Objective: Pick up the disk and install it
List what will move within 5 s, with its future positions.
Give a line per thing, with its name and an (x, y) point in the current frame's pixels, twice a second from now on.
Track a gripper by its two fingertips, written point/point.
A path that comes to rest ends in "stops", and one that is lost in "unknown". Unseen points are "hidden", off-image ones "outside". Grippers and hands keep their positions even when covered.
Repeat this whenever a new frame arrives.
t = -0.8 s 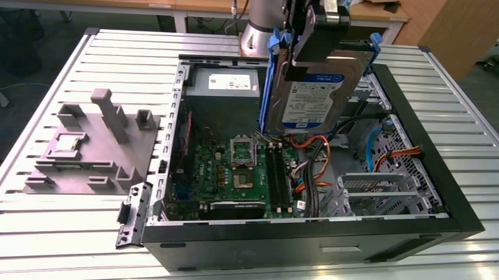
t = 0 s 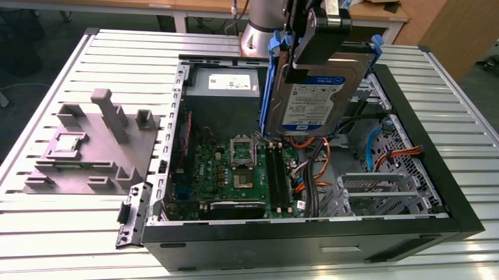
hard drive in blue caddy: (315, 86) (320, 87) (324, 88) (326, 90) (327, 91) (327, 92) (327, 92) (330, 94) (334, 95) (338, 97) (343, 99)
gripper: (290, 63)/(293, 79) (293, 64)/(296, 80) (299, 65)/(303, 81) (300, 67)/(304, 83) (300, 68)/(304, 84) (300, 68)/(304, 84) (301, 69)/(305, 85) (301, 70)/(305, 86) (303, 72)/(308, 89) (314, 73)/(319, 90) (318, 74)/(323, 91)

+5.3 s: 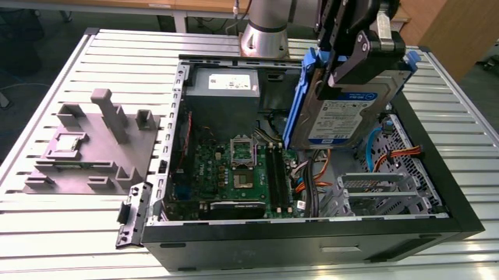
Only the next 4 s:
hard drive in blue caddy: (345, 100) (352, 104) (361, 108) (371, 111) (376, 113) (380, 115) (382, 117) (384, 119) (387, 121)
gripper: (319, 77)/(324, 94) (323, 82)/(329, 99) (333, 85)/(339, 103) (344, 88)/(350, 105) (350, 90)/(357, 108) (353, 94)/(360, 112) (356, 98)/(363, 116) (361, 99)/(368, 118) (361, 99)/(369, 118)

